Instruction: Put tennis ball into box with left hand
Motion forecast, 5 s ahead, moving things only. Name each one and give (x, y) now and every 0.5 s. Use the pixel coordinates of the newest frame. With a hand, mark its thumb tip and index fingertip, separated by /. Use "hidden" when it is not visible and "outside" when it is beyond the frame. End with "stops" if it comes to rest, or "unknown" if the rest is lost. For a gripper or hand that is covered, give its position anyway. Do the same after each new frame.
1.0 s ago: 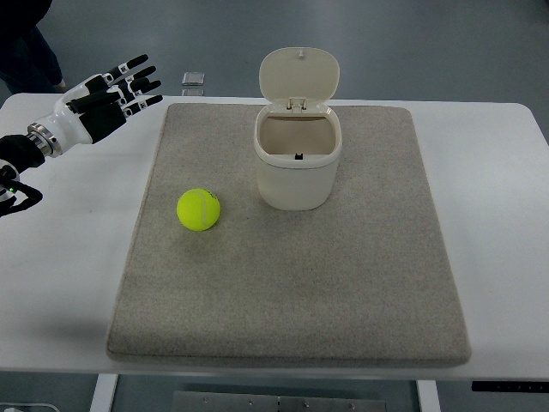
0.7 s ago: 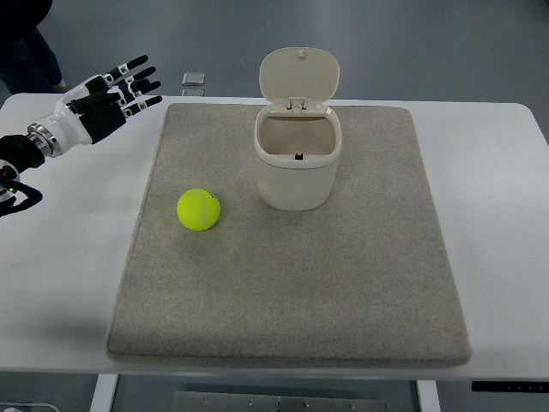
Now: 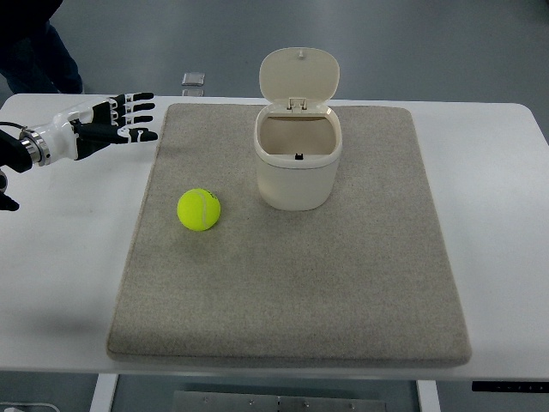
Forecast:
yellow tennis ball: (198, 209) (198, 209) (198, 209) (198, 209) (192, 209) (193, 165) (247, 127) (281, 124) (289, 121) (293, 153) (305, 161)
left robot hand: (157, 136)/(154, 95) (155, 180)/(178, 114) (167, 229)/(216, 173) (184, 239)/(233, 191) (184, 233)/(219, 201) (186, 189)/(222, 159) (236, 153)/(277, 122) (270, 150)/(310, 120) (280, 146)/(319, 117) (275, 149)/(325, 110) (238, 156)/(291, 112)

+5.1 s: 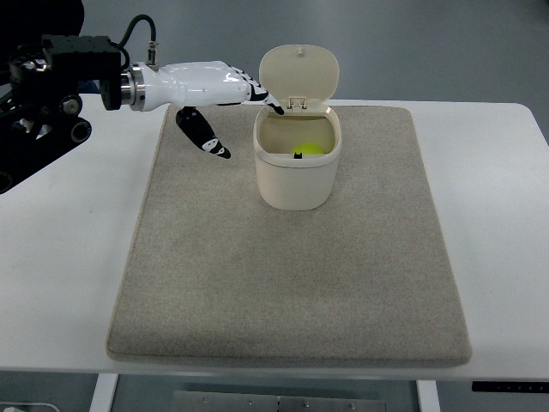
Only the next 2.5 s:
left robot hand: (230, 157)/(283, 113) (167, 144)/(191, 79) (130, 101)/(128, 44) (112, 101)/(131, 54) (111, 90)/(130, 57) (120, 100)/(140, 66)

